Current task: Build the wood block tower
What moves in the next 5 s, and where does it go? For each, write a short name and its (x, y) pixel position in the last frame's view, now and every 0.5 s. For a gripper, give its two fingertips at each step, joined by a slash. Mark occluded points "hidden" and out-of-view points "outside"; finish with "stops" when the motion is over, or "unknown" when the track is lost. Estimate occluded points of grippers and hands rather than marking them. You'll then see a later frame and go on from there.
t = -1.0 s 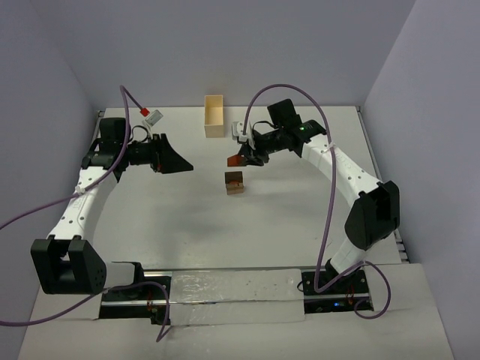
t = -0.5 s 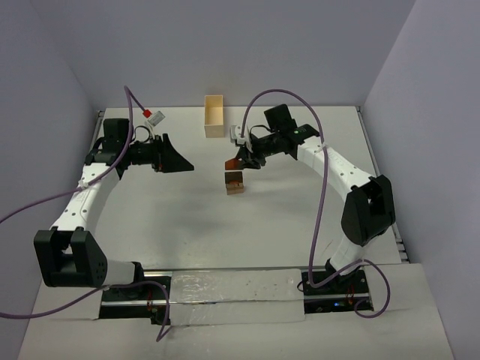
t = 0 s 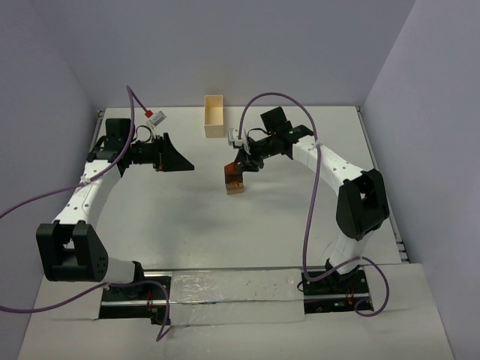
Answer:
robot's right gripper: (236, 170)/(235, 162) (235, 172)/(234, 164) (236, 173)/(235, 165) (237, 173)/(236, 166) (237, 174)/(236, 166) (237, 174)/(236, 166) (237, 174)/(236, 166) (237, 174)/(236, 166) (236, 174)/(235, 167) (236, 175)/(235, 167) (237, 183)/(234, 161)

